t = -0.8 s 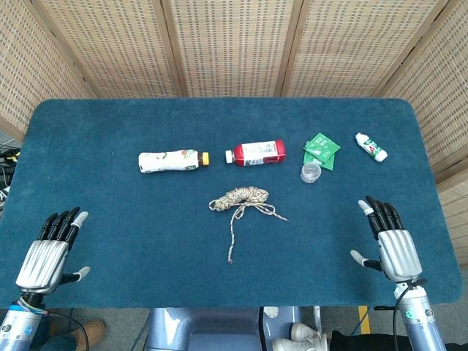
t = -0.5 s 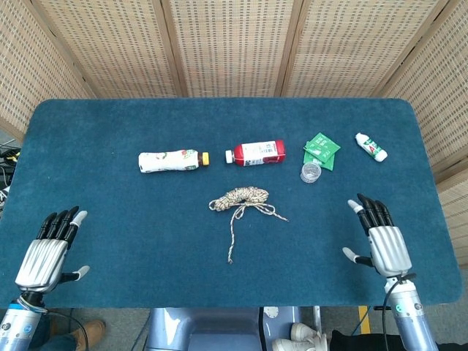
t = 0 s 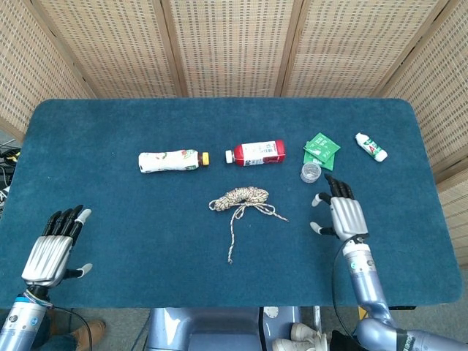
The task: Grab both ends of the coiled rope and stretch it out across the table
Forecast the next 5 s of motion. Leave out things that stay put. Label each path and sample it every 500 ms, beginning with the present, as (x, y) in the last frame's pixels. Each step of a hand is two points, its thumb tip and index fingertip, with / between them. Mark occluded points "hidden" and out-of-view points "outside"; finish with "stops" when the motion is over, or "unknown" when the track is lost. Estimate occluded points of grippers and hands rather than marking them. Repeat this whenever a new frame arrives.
left robot hand: (91, 265)/(89, 211) (93, 265)/(92, 210) (94, 266)/(94, 211) (95, 267)/(96, 212) (96, 267)/(96, 212) (108, 262)/(114, 210) (141, 256)/(155, 216) (188, 253)/(209, 232) (210, 254)/(230, 239) (227, 257)/(242, 245) (233, 258)/(246, 249)
right robot hand: (312, 224)/(314, 204) (284, 226)/(286, 211) (283, 224)/(285, 213) (282, 222)/(284, 213) (282, 220)/(283, 215) (282, 218)/(283, 214) (279, 216)/(280, 212) (275, 216)/(276, 211) (277, 215)/(277, 210) stops

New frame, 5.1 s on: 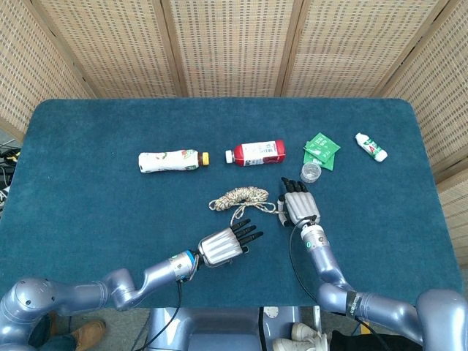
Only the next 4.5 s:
coiled beige rope: (242, 202) (242, 202) (242, 202) (242, 202) (243, 201) (244, 202) (244, 204) (242, 203) (244, 211) (244, 214)
left robot hand: (234, 258)/(246, 250) (239, 255)/(247, 251) (241, 254)/(247, 251) (241, 252)/(246, 250) (232, 242)/(236, 240) (190, 219)/(193, 216) (127, 198)/(129, 193) (114, 196)/(115, 191) (111, 208)/(120, 170) (98, 226)/(94, 175)
right robot hand: (279, 214)/(280, 210) (282, 214)/(282, 211) (282, 215)/(283, 211) (283, 216)/(284, 211) (285, 213)/(285, 209) (298, 208)/(299, 204) (329, 207)/(330, 203) (347, 210)/(348, 206) (344, 218)/(349, 181) (350, 232)/(358, 184)

